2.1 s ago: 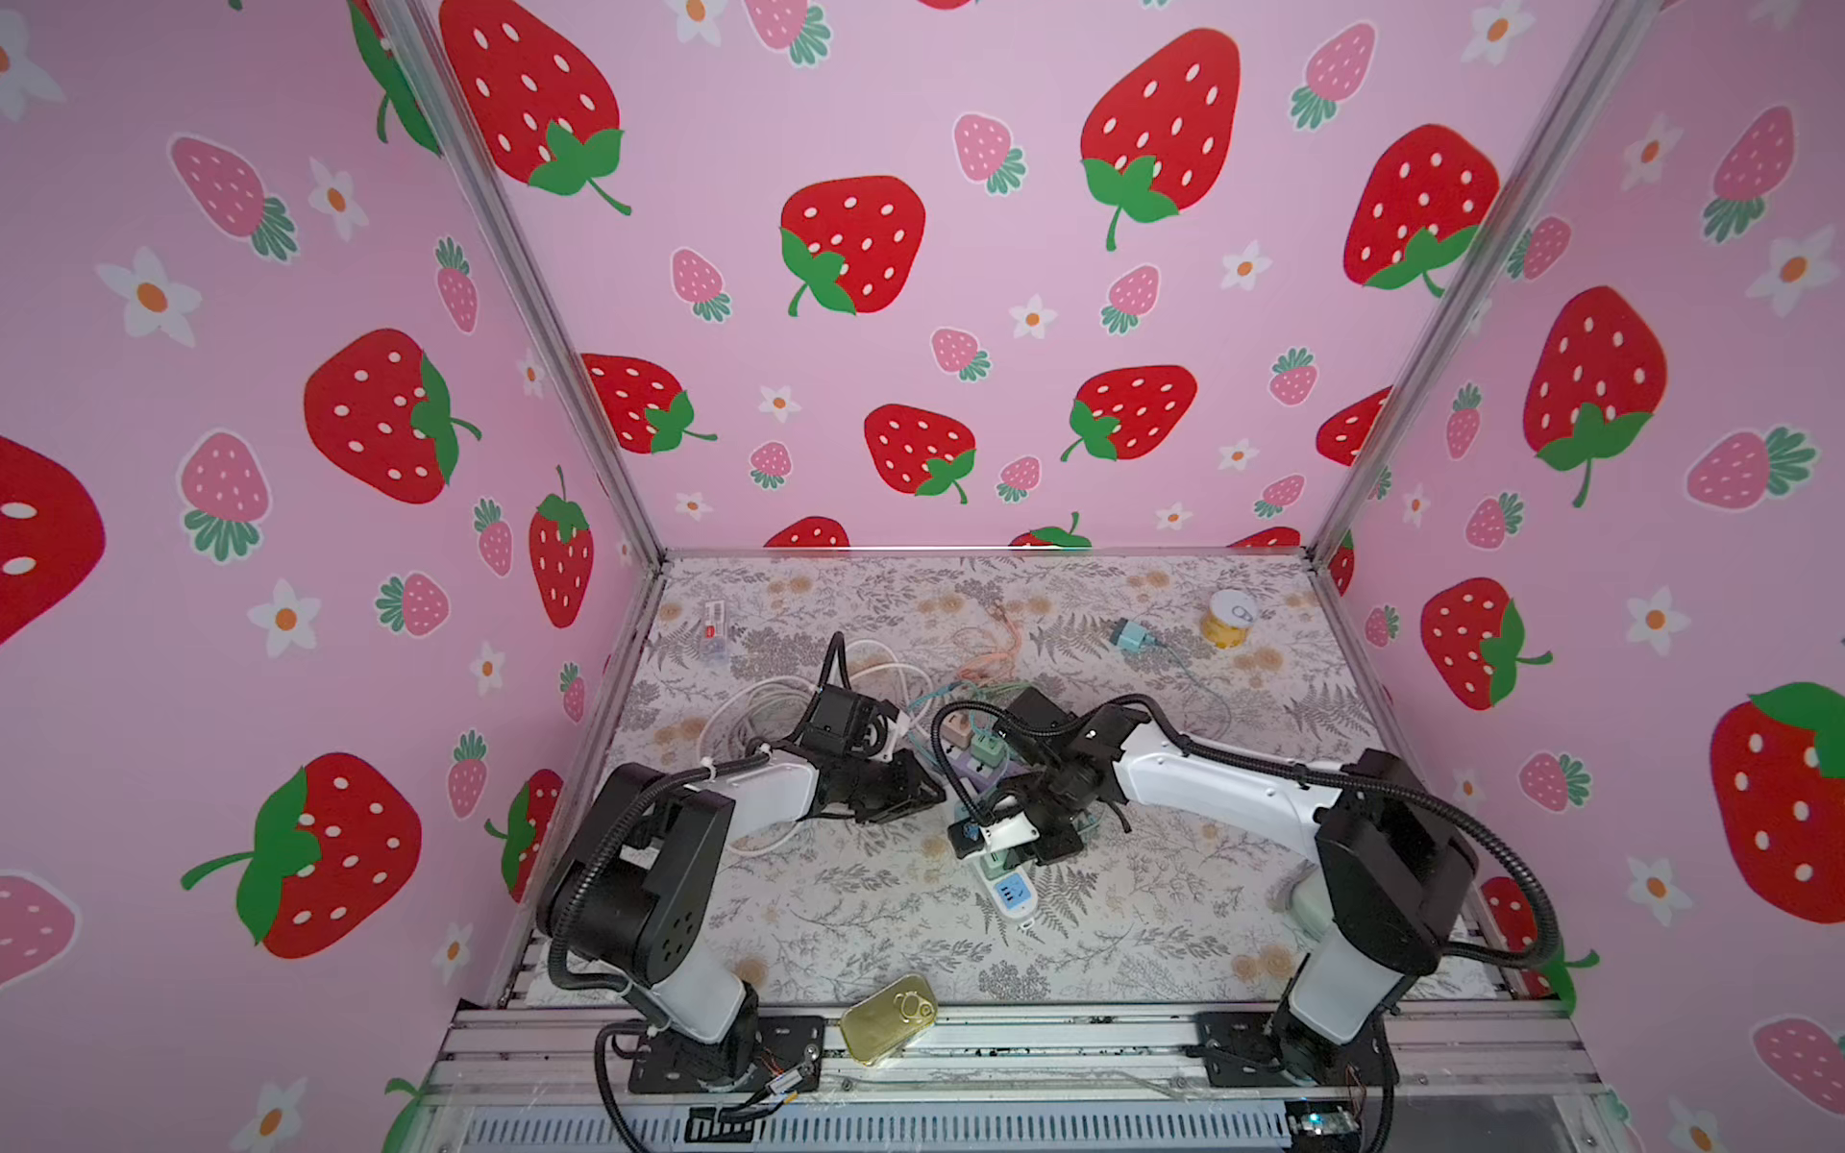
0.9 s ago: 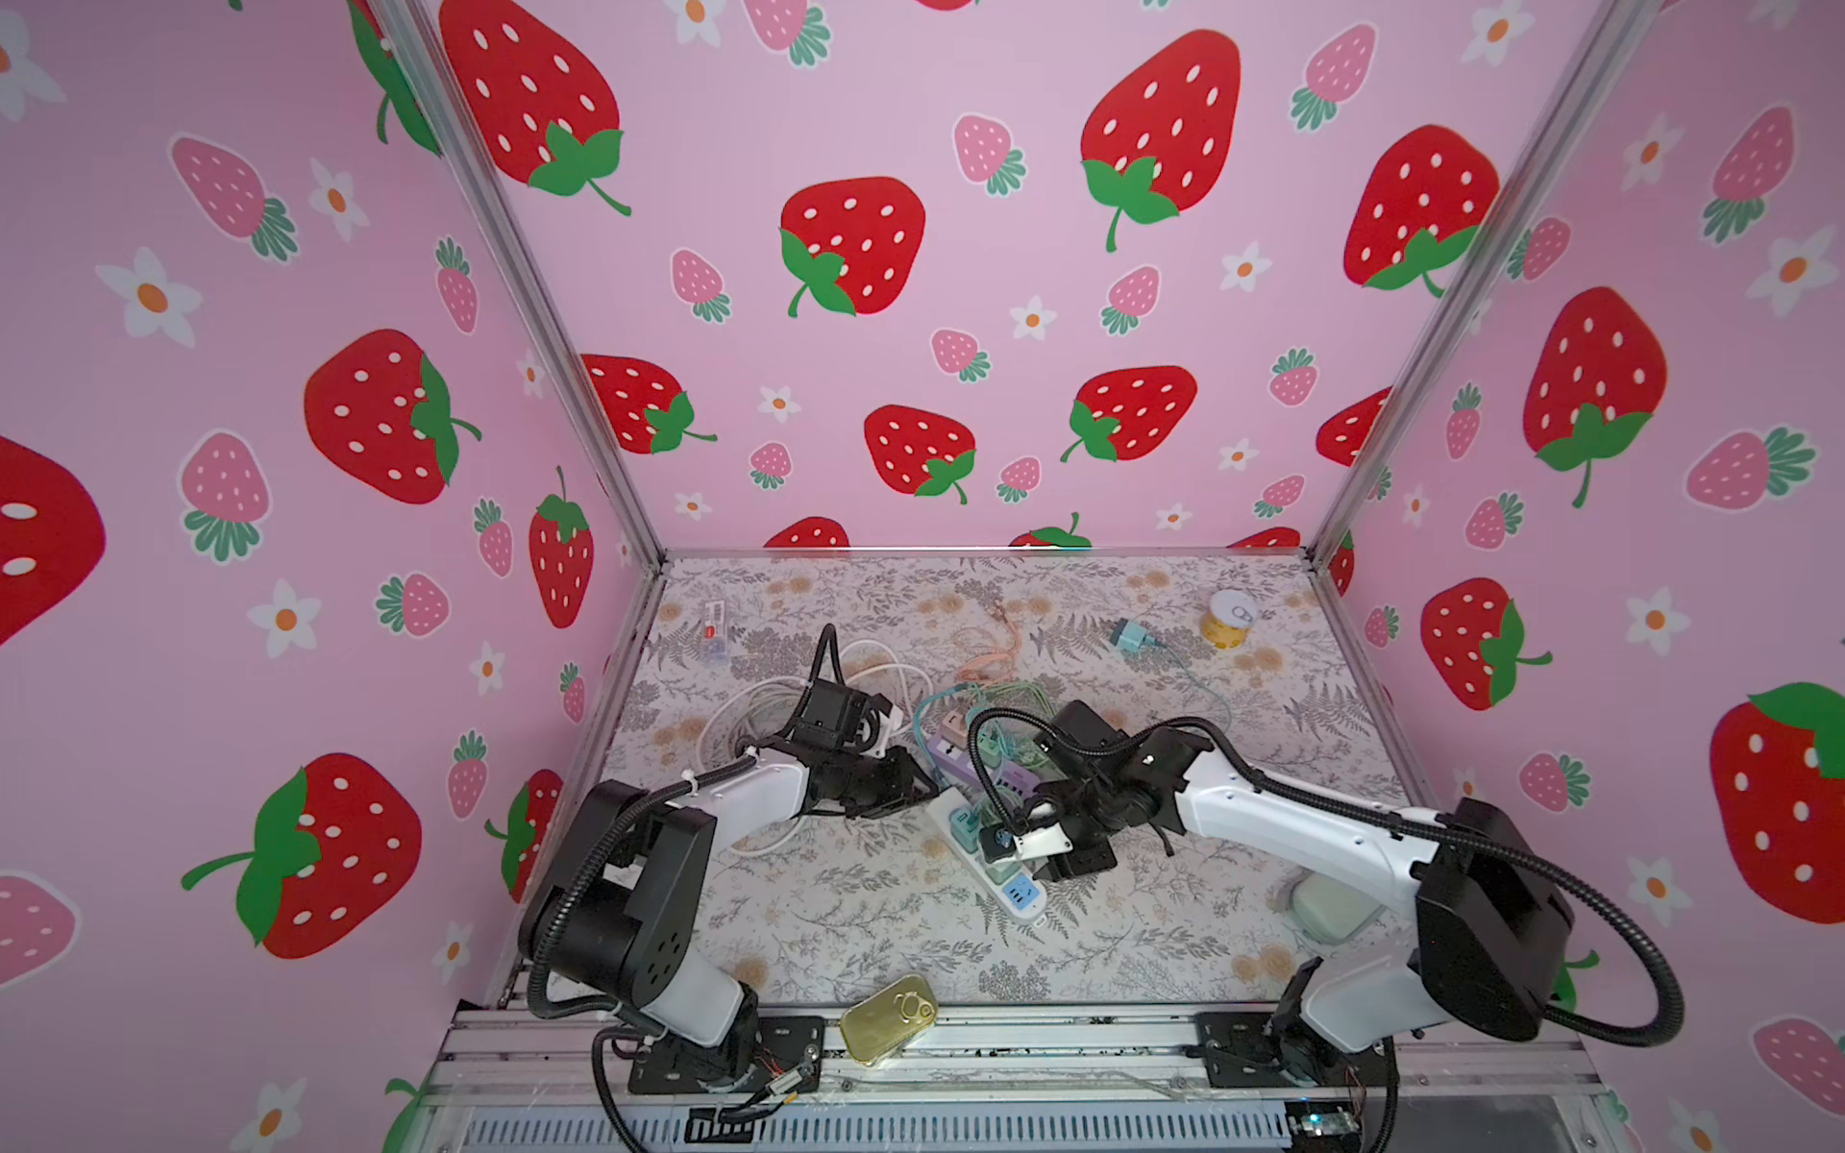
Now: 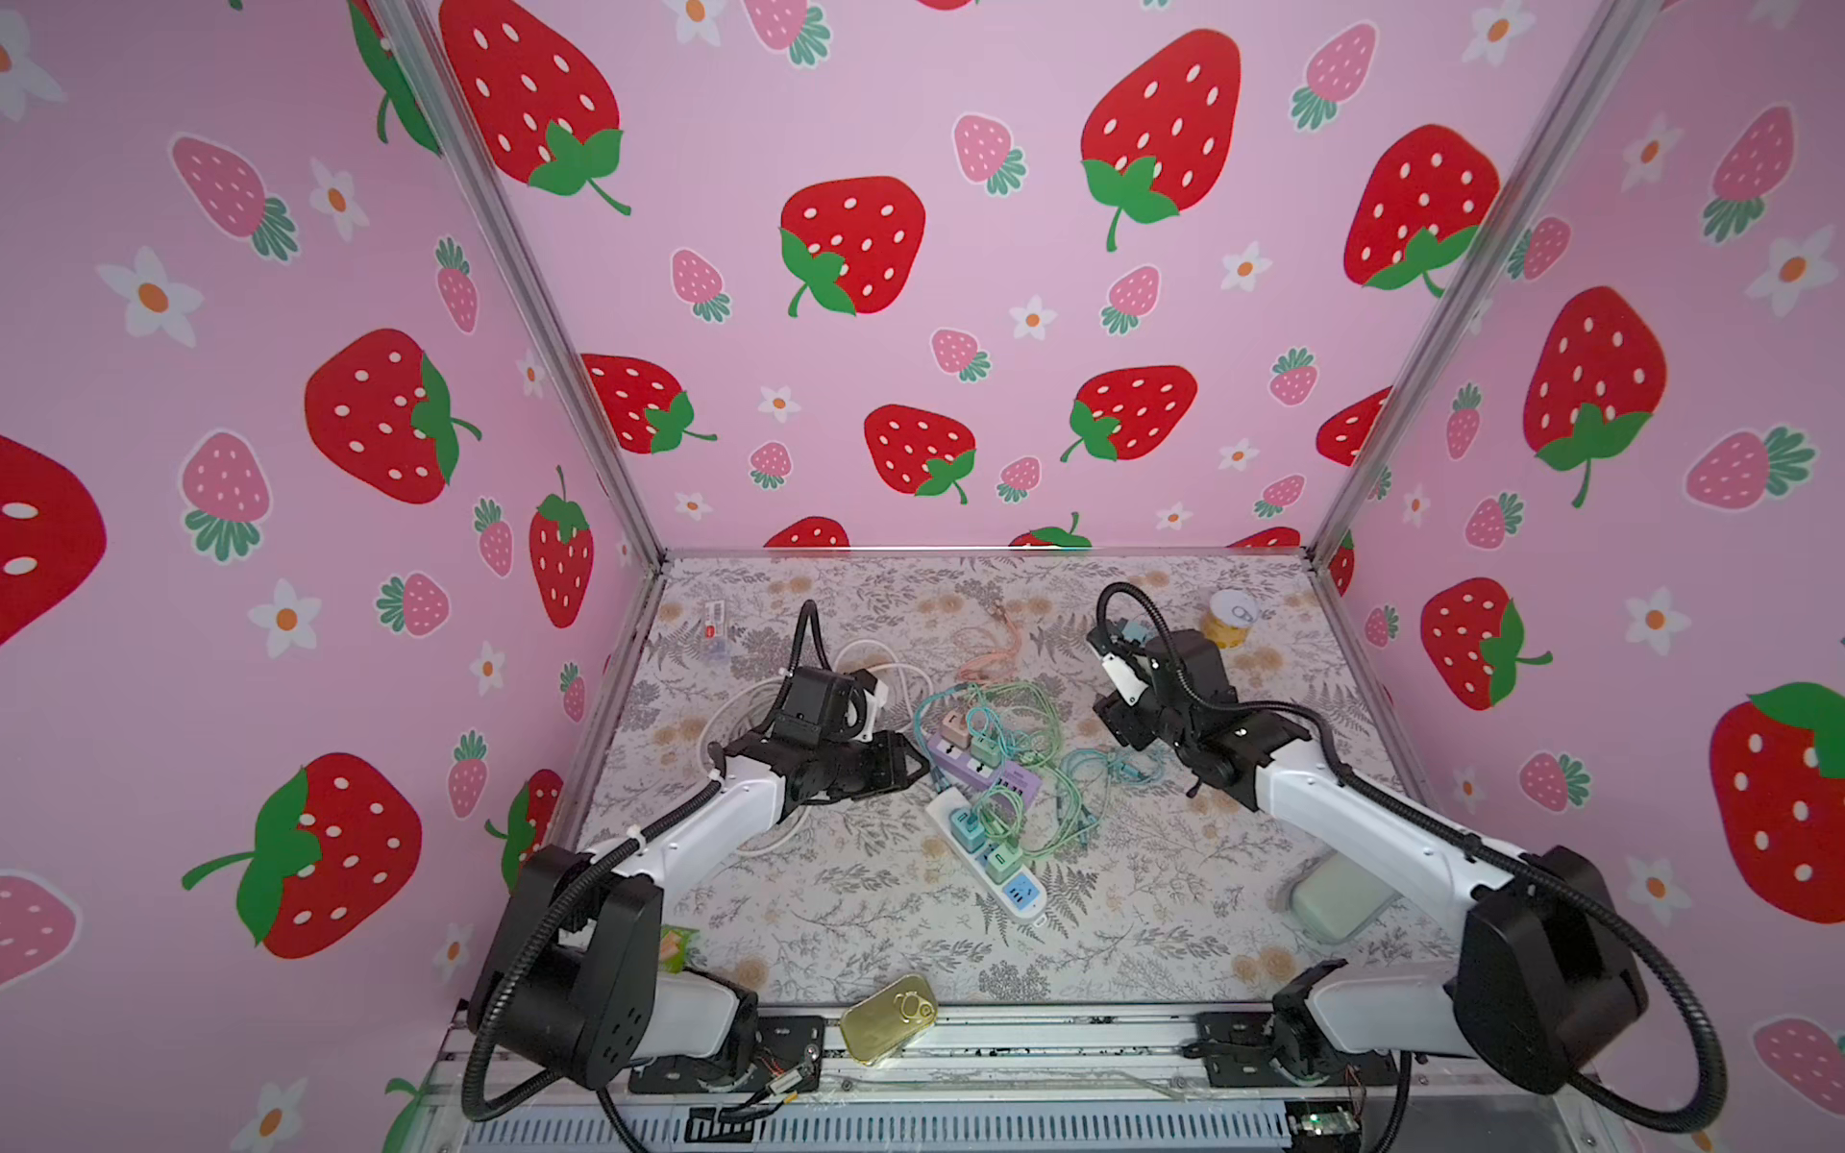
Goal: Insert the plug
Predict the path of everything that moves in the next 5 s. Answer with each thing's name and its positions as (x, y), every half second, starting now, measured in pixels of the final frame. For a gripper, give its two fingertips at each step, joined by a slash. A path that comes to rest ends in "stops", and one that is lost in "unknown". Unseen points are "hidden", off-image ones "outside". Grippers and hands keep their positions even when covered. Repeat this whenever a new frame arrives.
teal plug adapter: (1130, 634) (1130, 634) (1130, 634) (1130, 634) (1130, 634) (1130, 634) (1119, 639) (1097, 634) (1039, 664) (1011, 681) (1004, 686)
left gripper: (928, 773)/(922, 761) (912, 776)/(908, 765) (903, 779)/(897, 768) (896, 781)/(891, 770) (894, 782)/(888, 770) (894, 784)/(888, 773) (904, 774)/(899, 762) (932, 748)/(932, 734) (966, 708)/(968, 694) (981, 695)/(983, 679) (982, 701)/(983, 683)
right gripper: (1101, 715)/(1113, 700) (1125, 670)/(1139, 656) (1133, 649)/(1148, 633) (1124, 651)/(1142, 631) (1118, 645)/(1138, 628) (1118, 643)/(1136, 628) (1113, 651)/(1128, 632) (1094, 649)/(1108, 626) (1038, 681)/(1048, 654) (1009, 699)/(1017, 669) (1001, 707)/(1007, 673)

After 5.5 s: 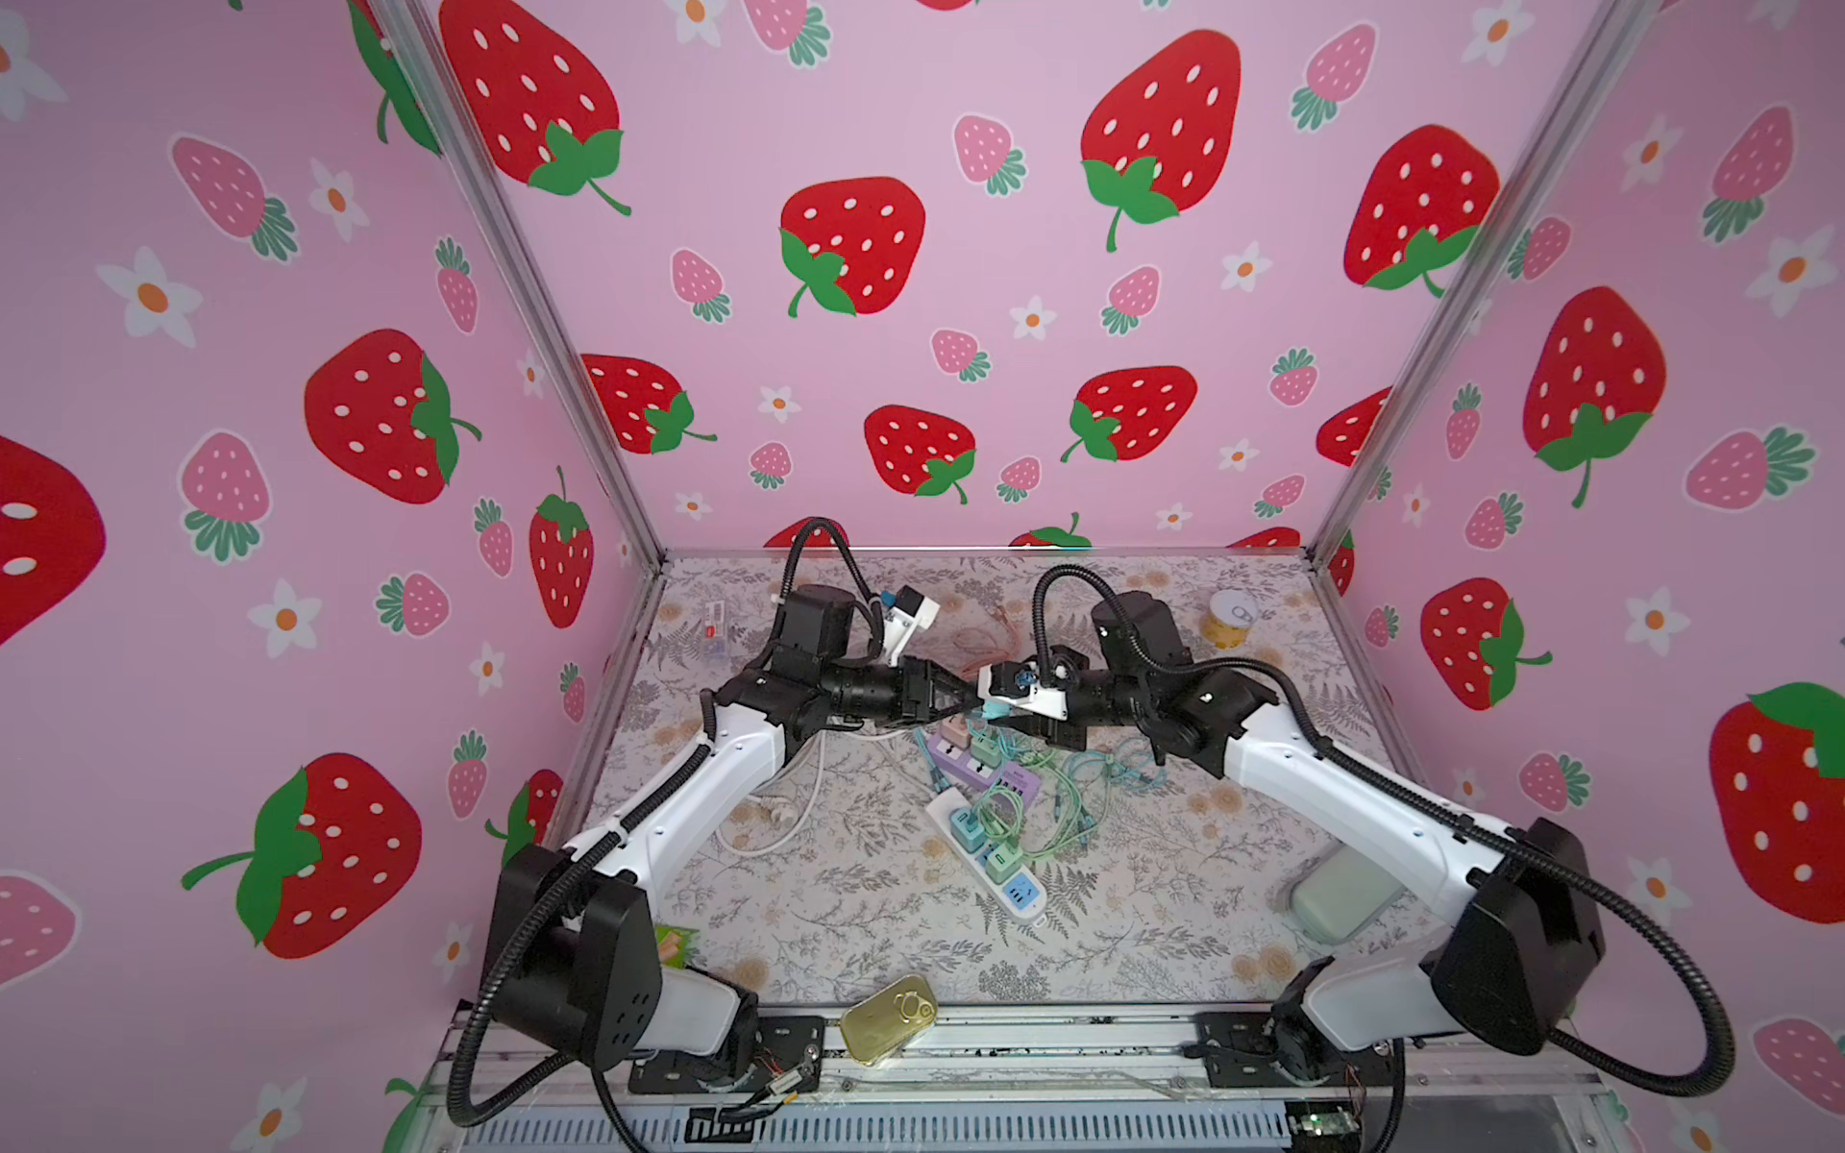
teal plug adapter: (997, 692) (1001, 679) (1004, 667) (1009, 651) (1018, 654) (1023, 657) (1023, 660) (1022, 655) (1027, 675) (1043, 734) (1055, 794)
left gripper: (983, 706)/(983, 686) (987, 693)/(987, 674) (991, 679)/(991, 661) (995, 663)/(995, 646) (1006, 666)/(1006, 649) (1009, 669)/(1009, 651) (1006, 675)/(1009, 654) (1002, 682)/(1004, 662) (987, 700)/(987, 681) (954, 736)/(953, 719) (929, 768)/(925, 755)
right gripper: (992, 715)/(997, 677) (1004, 715)/(1016, 677) (1016, 715)/(1034, 677) (1026, 712)/(1046, 675) (1023, 689)/(1035, 651) (1026, 675)/(1035, 651) (1026, 672)/(1035, 654) (1025, 666)/(1033, 647) (1028, 686)/(1038, 666) (1040, 742)/(1054, 724) (1048, 800)/(1065, 783)

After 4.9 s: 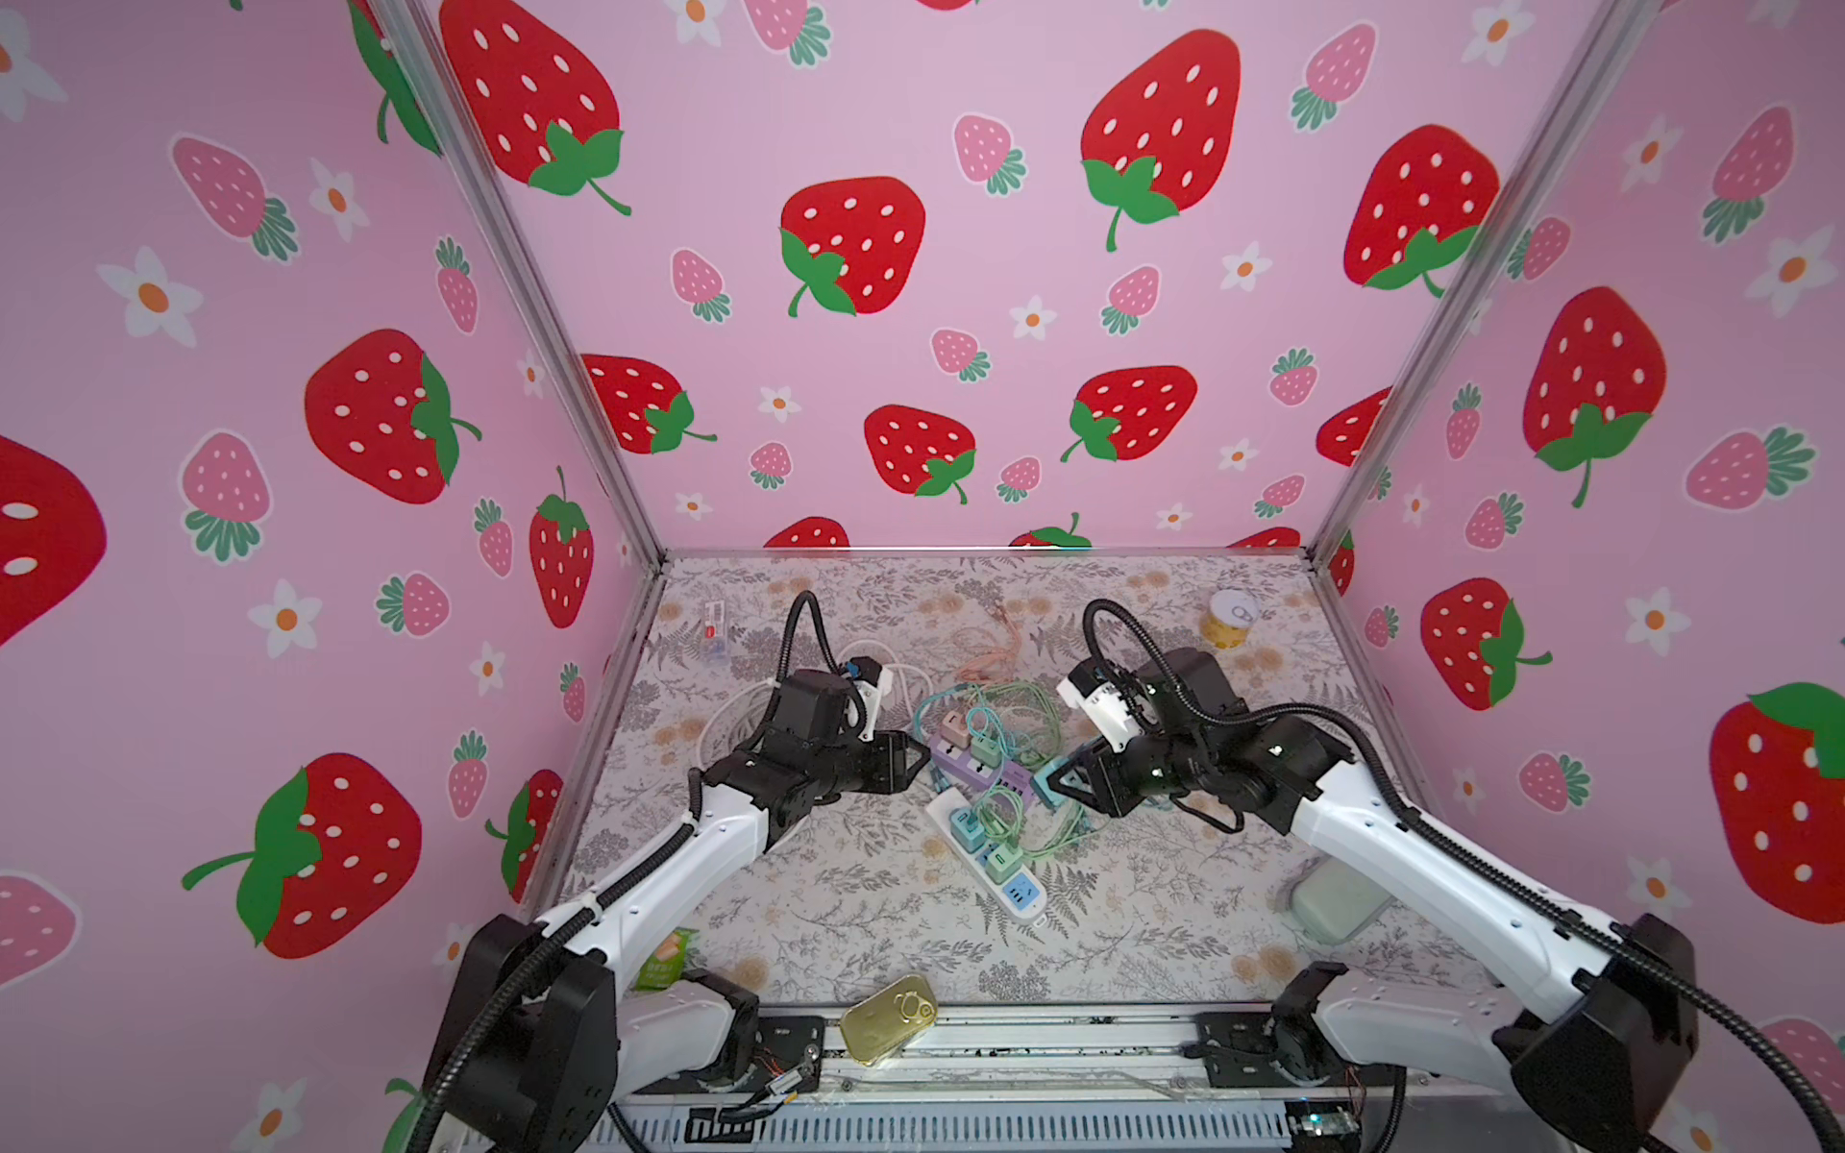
teal plug adapter: (1055, 781) (1052, 845) (1035, 873) (1026, 885) (1023, 885) (1023, 885) hidden hidden hidden hidden (1015, 888)
left gripper: (928, 764)/(925, 749) (931, 787)/(925, 775) (937, 804)/(931, 793) (940, 807)/(937, 796) (943, 807)/(937, 796) (943, 807)/(937, 796) (943, 807)/(937, 796) (943, 807)/(937, 796) (942, 802)/(936, 791) (933, 779)/(928, 766) (898, 754)/(894, 734)
right gripper: (1049, 787)/(1067, 770) (1044, 850)/(1061, 836) (1026, 879)/(1044, 868) (1018, 891)/(1035, 879) (1015, 891)/(1032, 879) (1014, 891)/(1031, 879) (1009, 894)/(1028, 881) (1004, 896)/(1024, 882) (1002, 897)/(1023, 882) (999, 903)/(1025, 884) (1016, 898)/(1035, 865)

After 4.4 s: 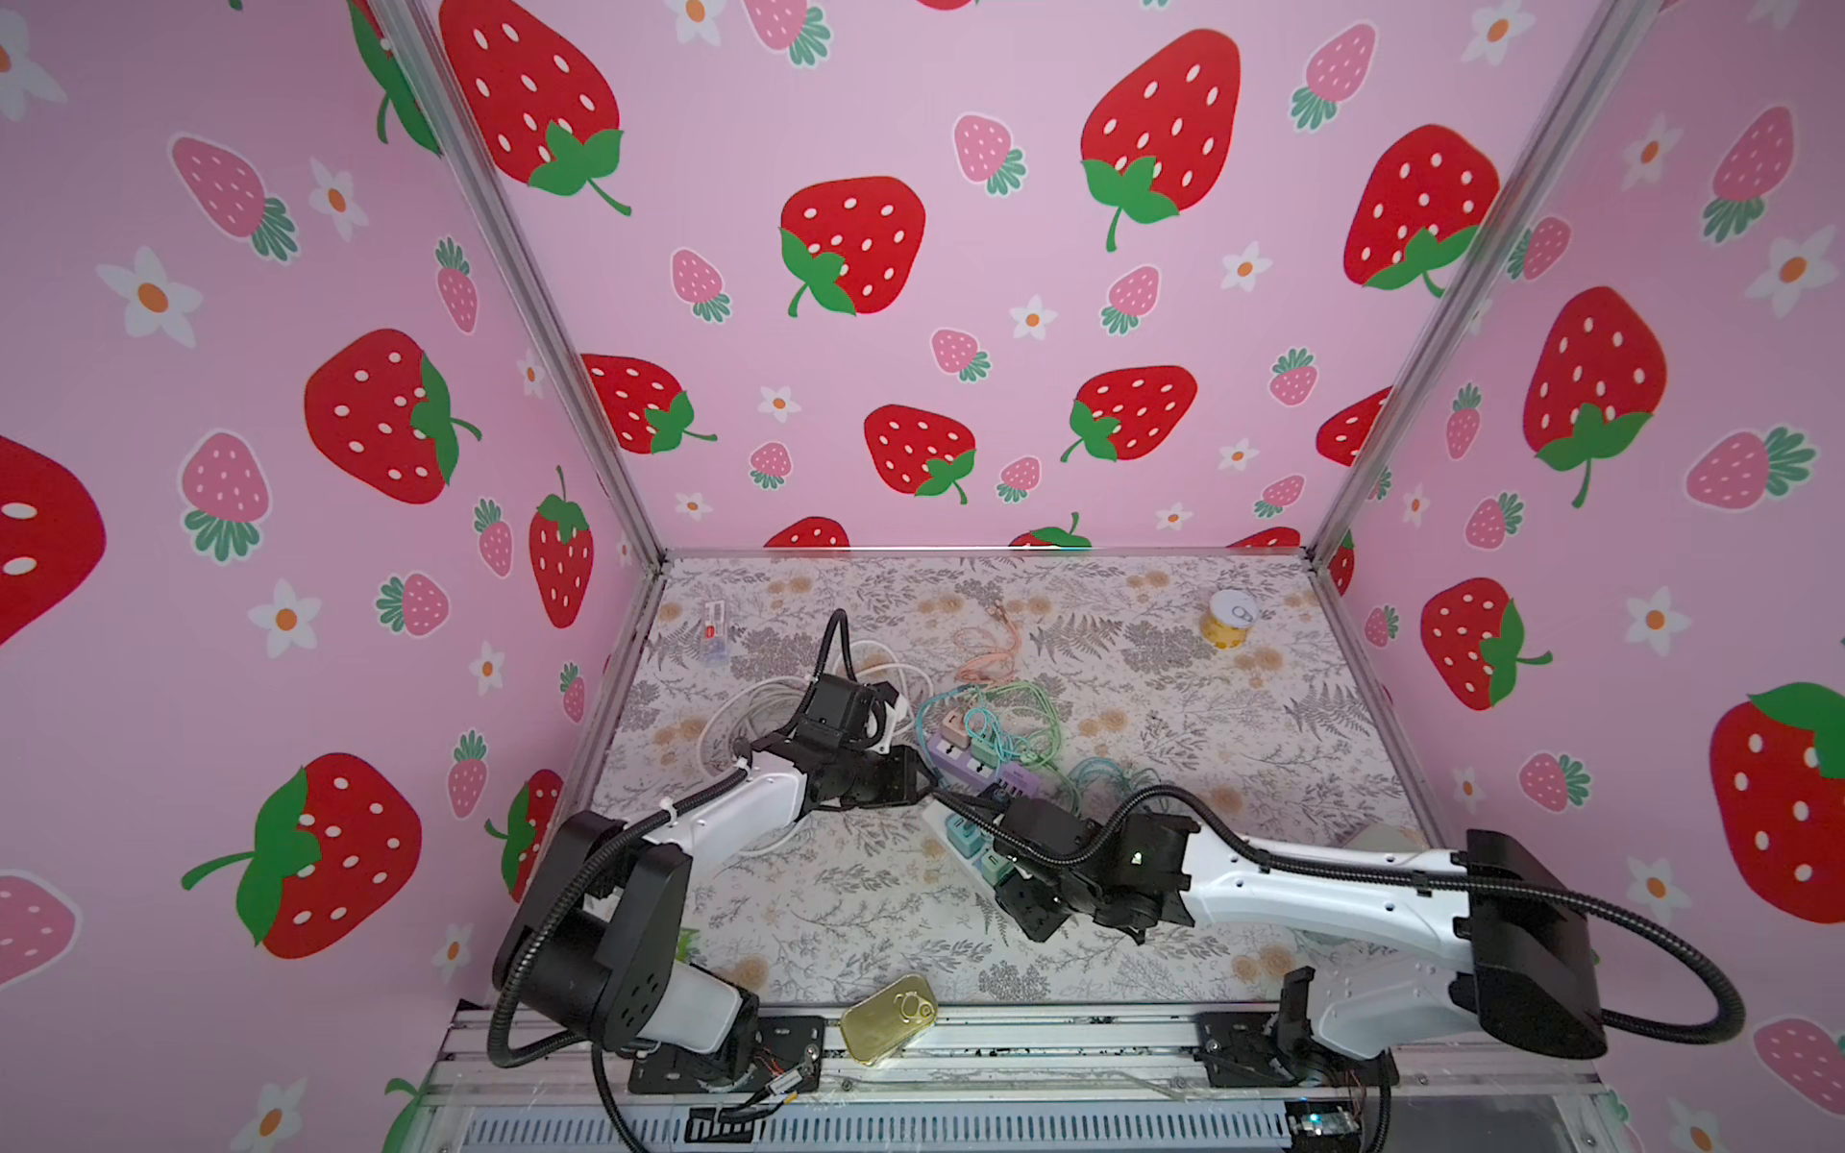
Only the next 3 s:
left gripper: (940, 784)/(934, 773) (908, 758)/(905, 741) (856, 738)/(849, 705) (814, 741)/(805, 698) (803, 764)/(794, 719) (812, 760)/(802, 714) (816, 752)/(804, 706)
right gripper: (997, 899)/(1023, 882) (1003, 920)/(1029, 891) (1066, 813)/(1060, 763) (1143, 747)/(1129, 688) (1203, 753)/(1207, 700) stops

